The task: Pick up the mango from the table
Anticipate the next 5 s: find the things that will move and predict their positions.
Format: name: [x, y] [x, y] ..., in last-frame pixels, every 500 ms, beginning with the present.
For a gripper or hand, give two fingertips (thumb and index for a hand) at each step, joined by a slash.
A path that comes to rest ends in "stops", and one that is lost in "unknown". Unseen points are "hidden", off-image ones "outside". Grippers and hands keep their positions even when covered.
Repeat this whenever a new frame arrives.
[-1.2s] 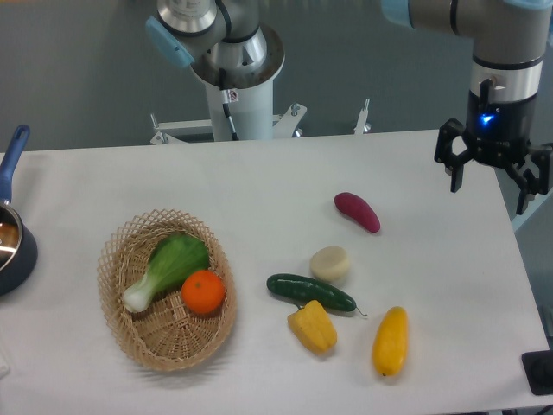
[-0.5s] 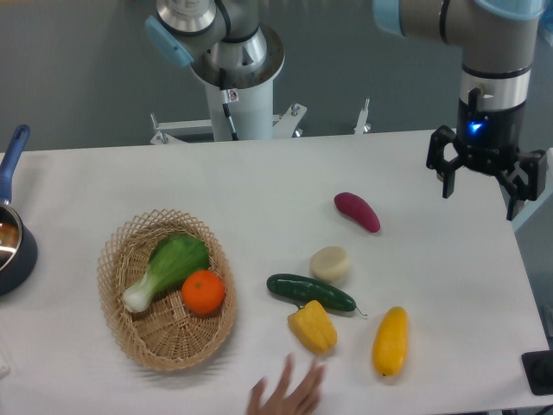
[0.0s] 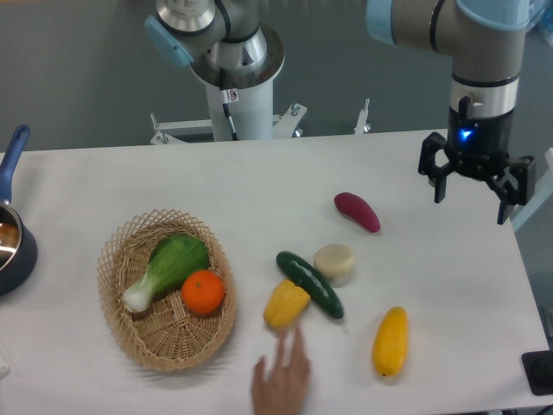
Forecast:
yellow mango: [390, 342] [362, 340] [320, 339] [321, 340] [322, 341] [322, 342] [322, 342] [322, 342] [323, 345] [330, 350] [356, 344]
yellow bell pepper: [286, 305] [278, 304] stops
round cream bun: [334, 262] [340, 263] [346, 265] [343, 264] [341, 263] hidden hidden hidden hidden hidden hidden
human hand: [262, 359]/[283, 334] [277, 377]/[307, 360] [225, 407]/[257, 392] outside outside outside outside outside outside outside outside
gripper: [499, 221]/[441, 201] [477, 246]/[417, 229] [465, 266]/[405, 250] [429, 287]/[371, 275] [387, 324]/[335, 315] [374, 339]/[323, 328] [359, 347]/[310, 334] [350, 349]/[303, 336] [337, 351]/[308, 343] [336, 356]/[320, 351] [360, 352]/[339, 348]

